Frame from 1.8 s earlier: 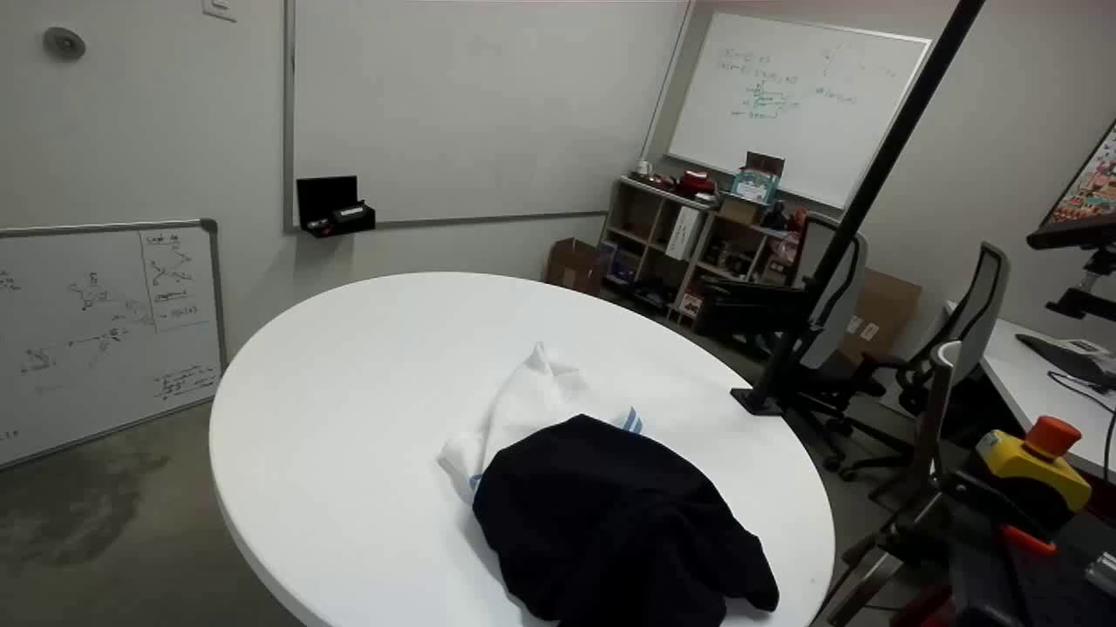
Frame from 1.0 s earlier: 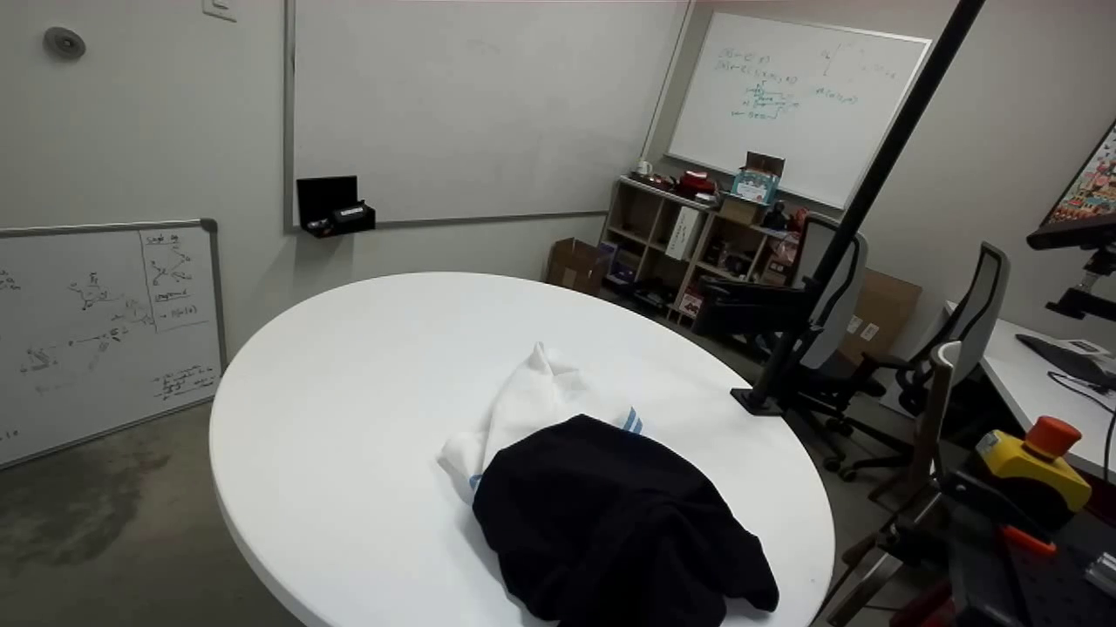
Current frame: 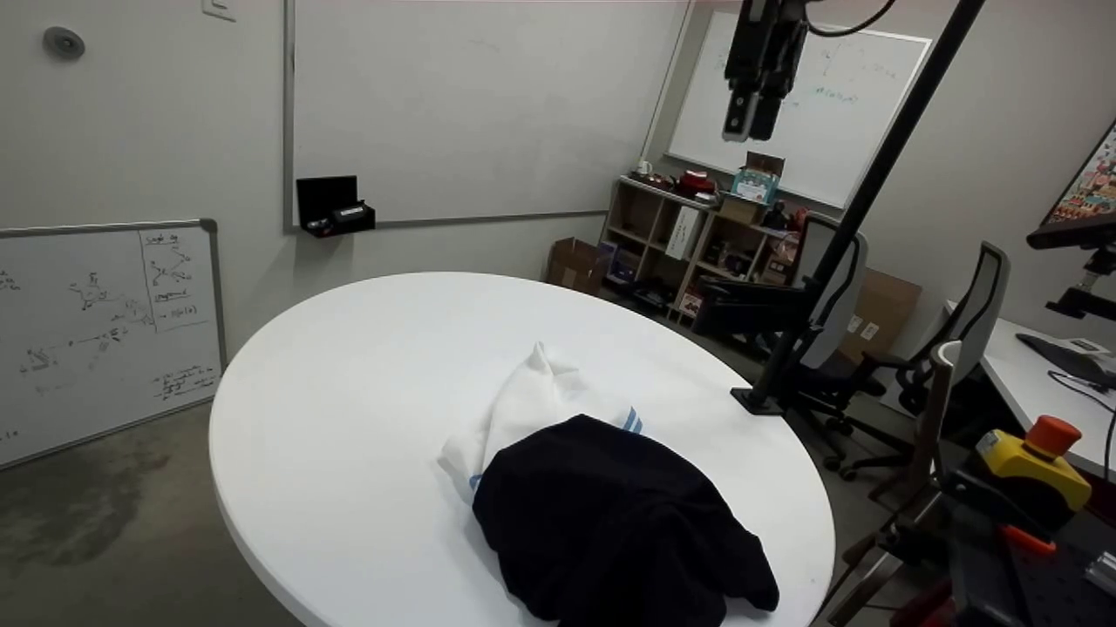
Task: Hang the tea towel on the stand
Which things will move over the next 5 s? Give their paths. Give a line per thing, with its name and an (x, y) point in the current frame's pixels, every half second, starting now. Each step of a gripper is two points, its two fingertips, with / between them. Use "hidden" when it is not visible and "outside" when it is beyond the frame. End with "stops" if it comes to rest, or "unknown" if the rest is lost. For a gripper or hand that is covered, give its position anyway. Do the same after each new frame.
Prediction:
white tea towel with blue stripes: (539, 430) (539, 430) (539, 430) (539, 430) (539, 430) (539, 430) (539, 430) (539, 430) (539, 430) (540, 424) (547, 403)
gripper: (758, 140)/(734, 143) (708, 220)/(668, 225) (667, 278)/(620, 285) (632, 315)/(581, 325) (599, 333)/(546, 342) (572, 367)/(518, 377) (553, 378)/(504, 387) (555, 382)/(507, 393) (540, 396)/(524, 400) (530, 384)/(528, 384) (532, 332)/(531, 332)

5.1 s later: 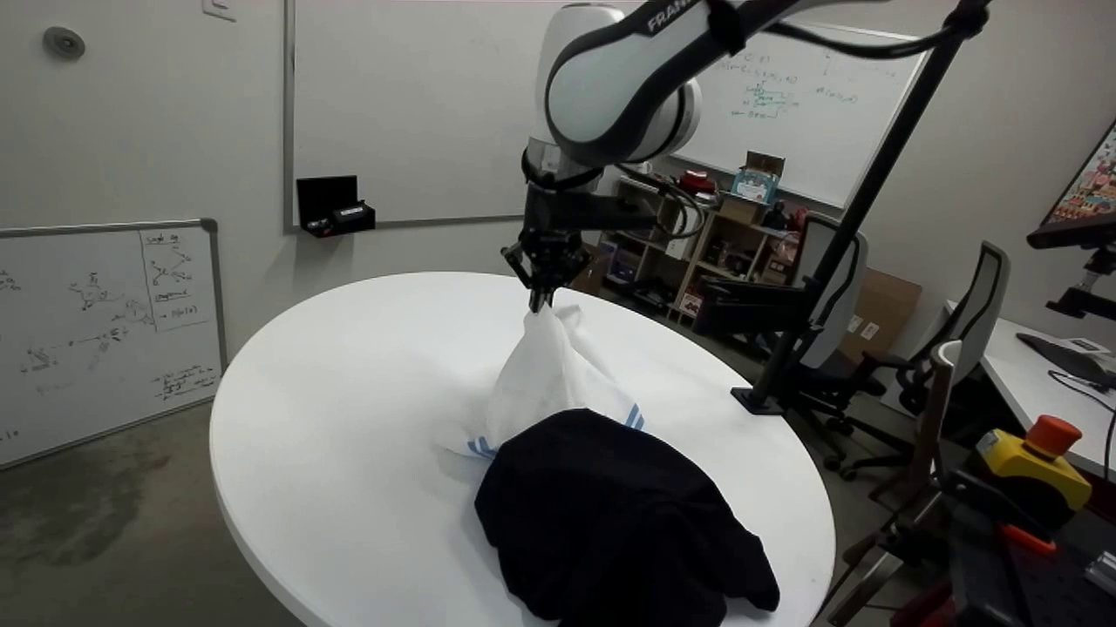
white tea towel with blue stripes: (549, 395) (571, 350) (647, 331) (728, 314) (801, 298) (817, 290) (804, 280) (776, 293) (764, 296) stops
gripper: (541, 314)/(539, 314) (618, 251)/(616, 251) (719, 195)/(717, 194) (803, 148)/(801, 147) (876, 148)/(874, 147) (893, 153)/(892, 153) (870, 154)/(869, 153) (818, 178)/(816, 178) (790, 187)/(788, 187) (774, 184)/(773, 184) (763, 196)/(761, 197)

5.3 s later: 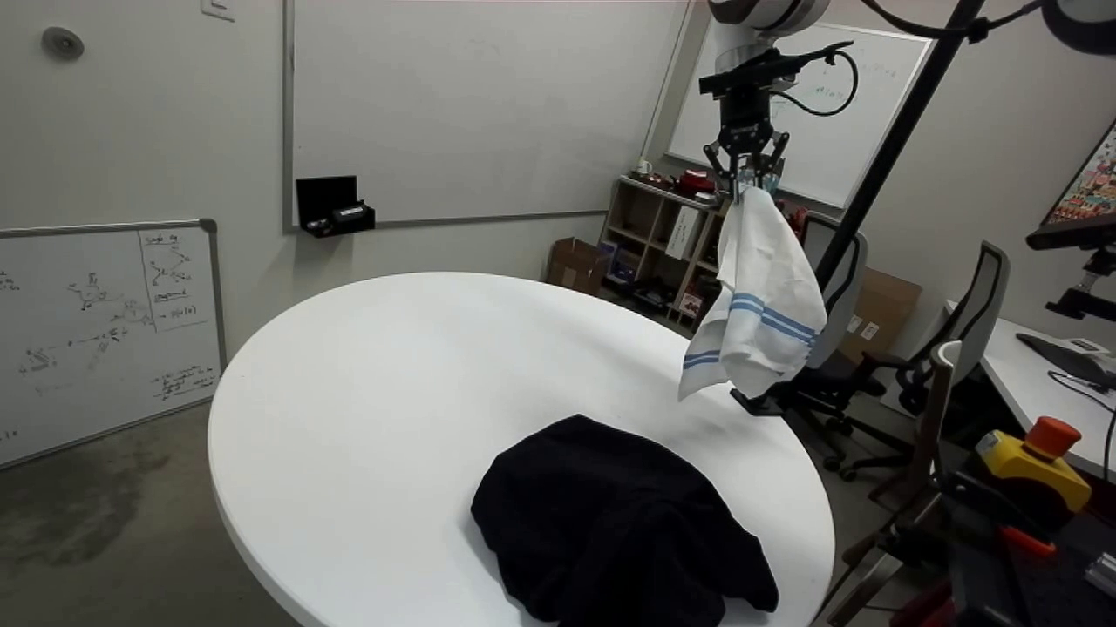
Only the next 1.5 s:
white tea towel with blue stripes: (755, 301) (755, 306) (753, 329) (753, 329)
gripper: (759, 203)/(741, 205) (763, 194)/(715, 200) (763, 188)/(709, 194) (768, 162)/(708, 169)

